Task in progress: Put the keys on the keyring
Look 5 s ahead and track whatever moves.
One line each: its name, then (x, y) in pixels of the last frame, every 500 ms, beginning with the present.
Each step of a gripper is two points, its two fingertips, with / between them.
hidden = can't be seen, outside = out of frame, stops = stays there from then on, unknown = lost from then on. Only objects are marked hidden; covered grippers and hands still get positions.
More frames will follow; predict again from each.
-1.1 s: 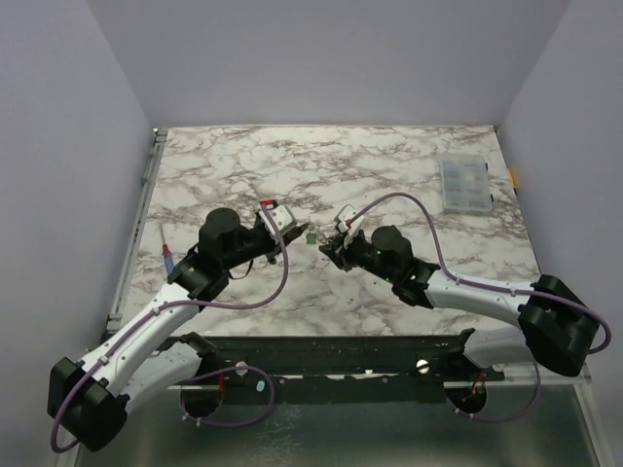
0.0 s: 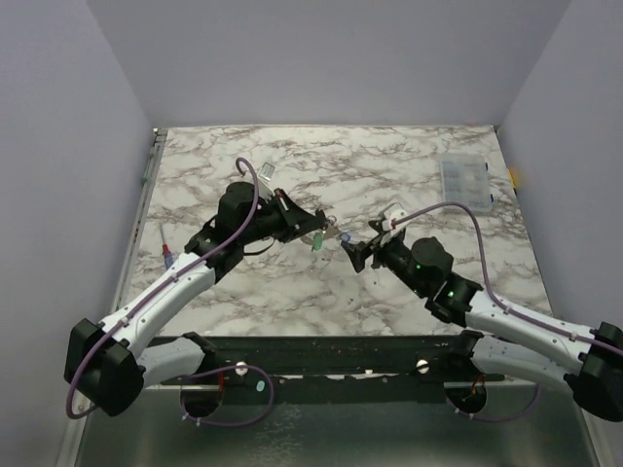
metal keyring with tagged keys: (324, 233) (351, 240) (381, 255) (370, 259) (365, 264) (356, 266) stops
robot's left gripper: (323, 221)/(323, 221) (356, 227)/(356, 227) (397, 232)/(397, 232) (372, 271)/(372, 271) (351, 286)/(351, 286) (335, 291)/(336, 291) (317, 288)/(332, 287) (276, 249)/(308, 254) (218, 201)/(257, 202) (201, 207)/(241, 204) (200, 205)/(240, 202)
robot's right gripper: (343, 240)/(370, 221) (388, 213)/(421, 203) (404, 208)/(440, 200) (388, 211)/(423, 203) (382, 213)/(416, 204) (373, 217)/(408, 207) (373, 217)/(408, 207) (364, 217)/(400, 202) (349, 218)/(383, 200) (345, 217)/(377, 196) (341, 219)/(370, 197)

